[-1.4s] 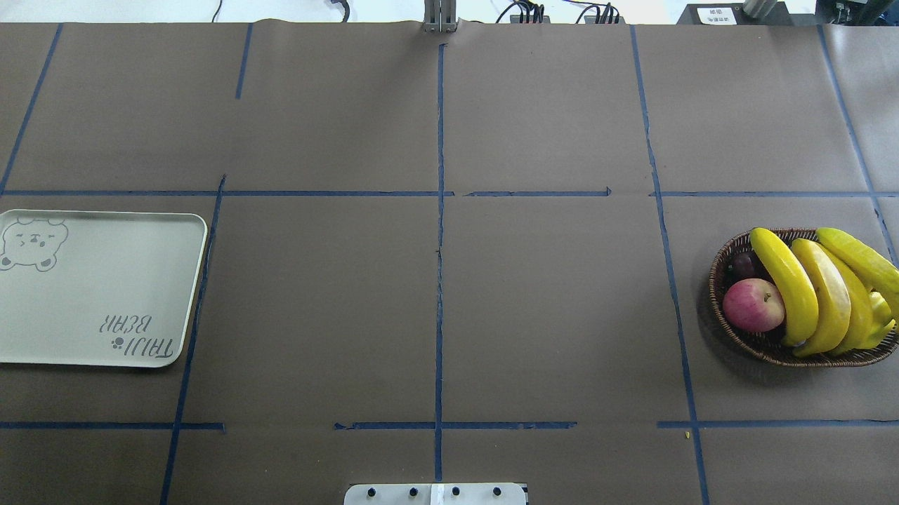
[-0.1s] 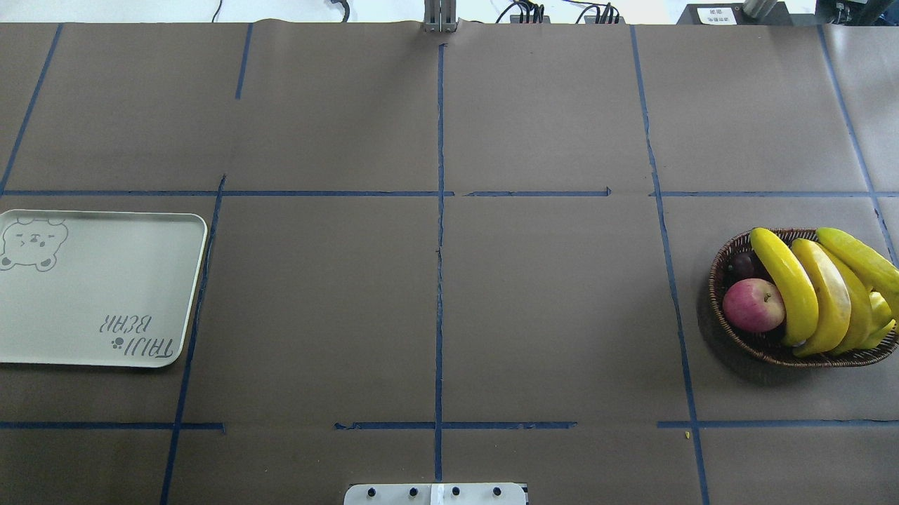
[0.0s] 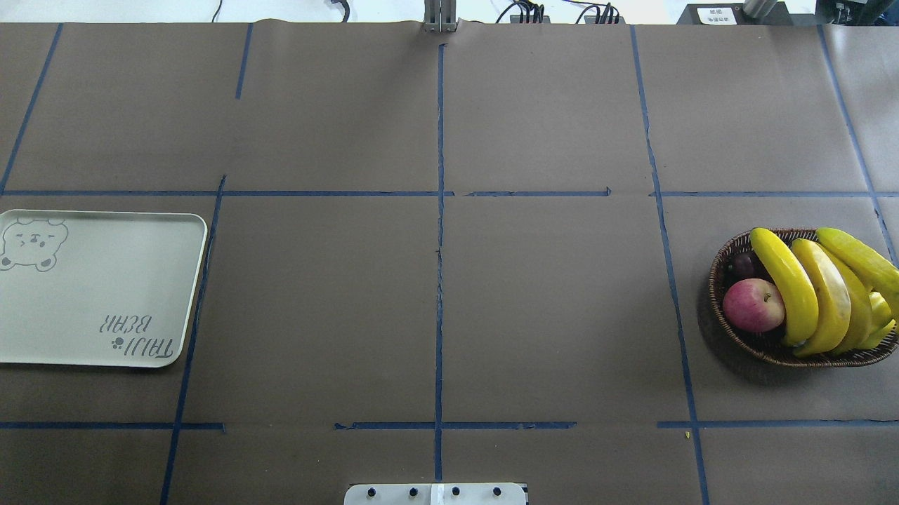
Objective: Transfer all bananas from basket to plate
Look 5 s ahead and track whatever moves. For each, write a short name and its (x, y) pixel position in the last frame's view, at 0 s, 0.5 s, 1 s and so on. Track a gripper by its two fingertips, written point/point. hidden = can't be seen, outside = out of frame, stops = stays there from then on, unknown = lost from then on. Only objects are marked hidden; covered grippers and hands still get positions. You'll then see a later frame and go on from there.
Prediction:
yellow banana: (865, 265) (865, 262) (864, 258) (864, 254) (862, 251) (866, 227) (853, 201) (780, 181) (650, 173) (550, 191) (487, 214)
robot's left gripper: outside outside outside outside outside outside outside outside outside (60, 178)/(105, 167) (148, 164)/(195, 137)
robot's right gripper: outside (884, 289)/outside (884, 298)/outside (883, 295)/outside (883, 291)/(898, 280) (893, 273)/outside (883, 245)/outside (785, 213)/(800, 204) (641, 201)/(659, 197) (534, 218)/(554, 217) (467, 245)/(488, 246)

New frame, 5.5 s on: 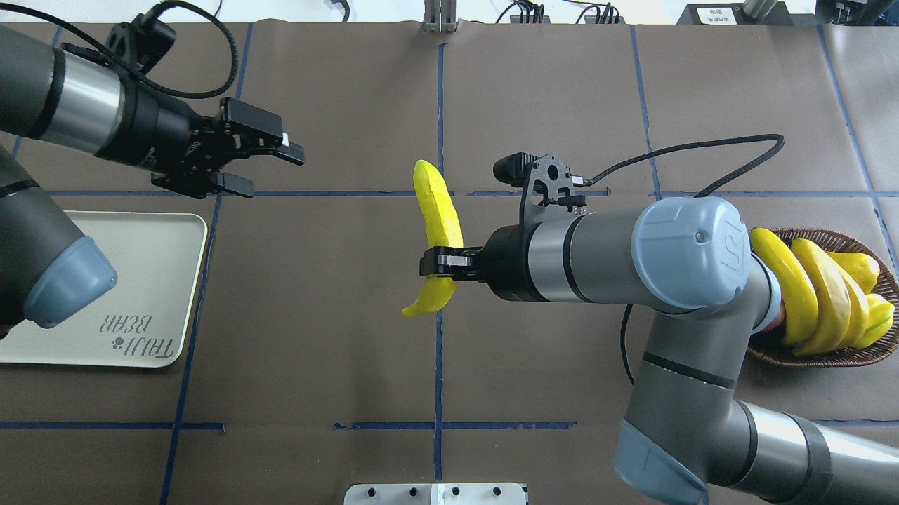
yellow banana: (438, 236) (404, 239) (388, 240) (385, 240) (384, 240) (366, 237) (306, 237) (201, 246) (98, 254) (14, 254) (3, 258)
robot's left gripper: (256, 190)/(303, 160) (331, 219)/(380, 188) (365, 237)/(415, 208) (390, 231)/(413, 218) (390, 229)/(410, 218) (382, 227)/(401, 217) (319, 220)/(336, 208) (212, 228)/(229, 217) (105, 242)/(124, 233) (20, 243)/(41, 237) outside/(17, 242)
robot's right gripper: (422, 267)/(444, 269) (383, 269)/(406, 271) (368, 266)/(392, 269) (367, 268)/(390, 270) (362, 268)/(391, 271) (355, 264)/(417, 271) (432, 251)/(488, 261) (538, 233)/(589, 242) (666, 231)/(713, 231) (752, 233)/(799, 221) (799, 231)/(847, 211)

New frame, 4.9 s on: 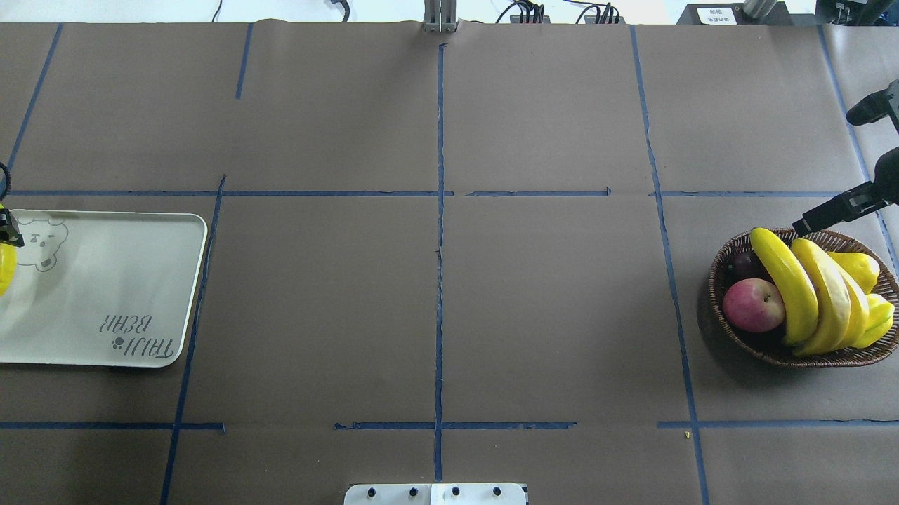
robot's left gripper: outside/(17, 241) outside/(18, 244) outside/(29, 237) outside/(23, 200) outside/(36, 176) (14, 202)/(54, 180) stops
robot's right gripper: (797, 231)/(845, 212) (802, 231)/(849, 211) (803, 229)/(851, 209) (813, 234)/(861, 212) (843, 250)/(893, 225) (799, 264)/(852, 244) (772, 292)/(818, 271) (773, 305)/(813, 286) (778, 308)/(818, 289) (779, 307)/(815, 289) (775, 310)/(806, 294)

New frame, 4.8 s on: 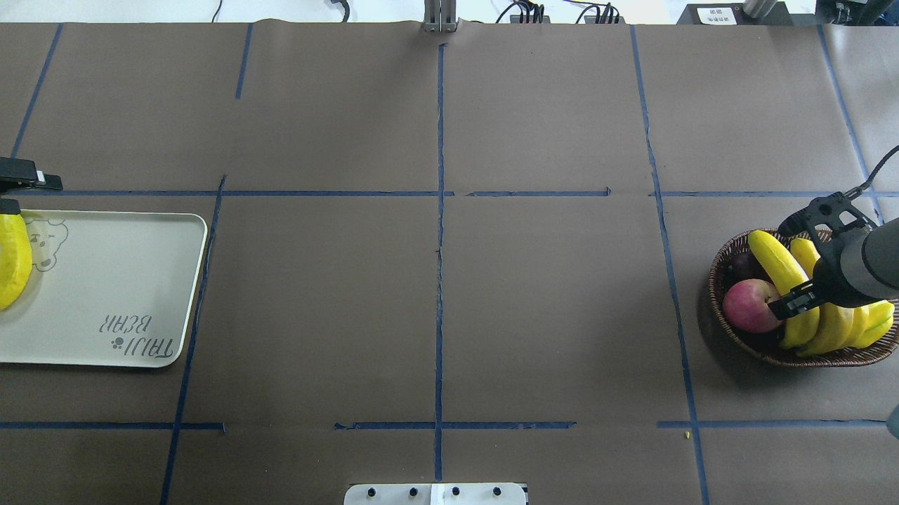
yellow banana: (788, 286) (781, 283) (774, 281) (768, 278) (698, 250) (607, 238) (515, 236) (434, 237) (395, 245) (386, 251) (382, 255)
robot's left gripper: (18, 206)/(58, 185) (19, 207)/(58, 186) (19, 207)/(59, 186) (25, 209)/(65, 189) (78, 185)/(110, 155) (145, 192)/(175, 160) (214, 193)/(244, 157) (309, 201)/(339, 161) (354, 222)/(385, 184) (368, 242)/(400, 206) (382, 240)/(411, 209)
robot's right gripper: (775, 309)/(810, 291) (776, 309)/(803, 294) (777, 305)/(797, 294) (765, 297)/(785, 286) (696, 262)/(717, 255) (588, 253)/(610, 250) (499, 252)/(522, 251) (421, 253)/(444, 254) (380, 262)/(405, 262) (369, 266)/(394, 266) (366, 272)/(391, 271)

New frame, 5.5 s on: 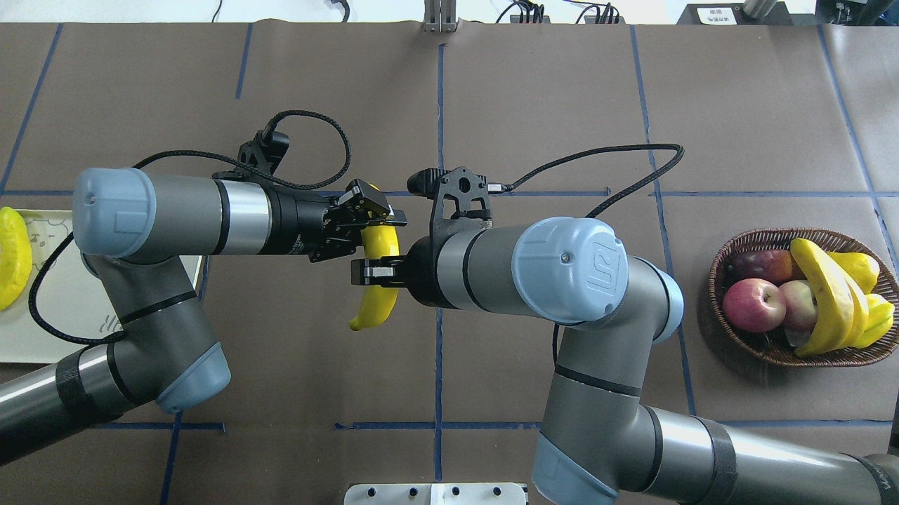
yellow banana: (378, 260) (351, 258) (323, 257) (222, 268) (131, 282) (81, 273) (41, 257) (41, 256) (50, 259) stops
robot's left gripper: (390, 234)/(404, 219) (384, 232)/(397, 218) (335, 231)/(347, 218) (235, 241)/(248, 228) (136, 259)/(150, 245) (57, 256)/(74, 244) (37, 239)/(53, 227) (25, 225)/(45, 213) (5, 235)/(52, 209) (8, 216)/(53, 188) (24, 198)/(68, 170)
robot's right gripper: (360, 272)/(392, 271) (351, 268)/(412, 267) (419, 253)/(476, 255) (519, 234)/(573, 233) (609, 253)/(664, 236) (646, 256)/(699, 234) (646, 256)/(699, 234) (645, 256)/(699, 234) (646, 255)/(699, 233) (679, 255)/(733, 230) (766, 279)/(820, 250)

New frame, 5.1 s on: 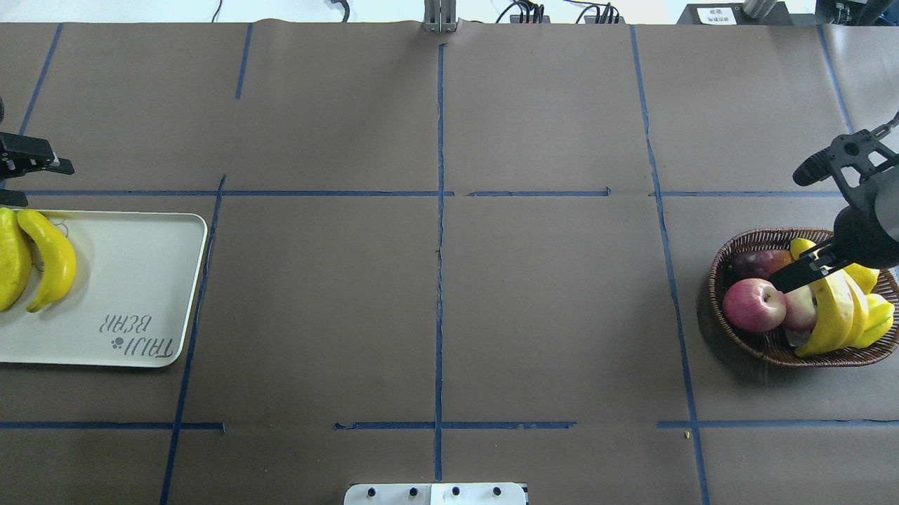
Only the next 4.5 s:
golden yellow banana: (825, 297) (825, 297) (825, 297) (825, 297) (824, 297) (823, 296) (815, 294) (811, 293) (807, 287) (801, 267)
robot's right gripper: (773, 282)/(827, 253) (803, 301)/(854, 270) (815, 306)/(867, 286) (819, 308)/(873, 294) (814, 318)/(863, 305) (807, 321)/(850, 309) (804, 323)/(833, 314) (806, 322)/(831, 314) (808, 317)/(831, 310) (798, 294)/(819, 288)

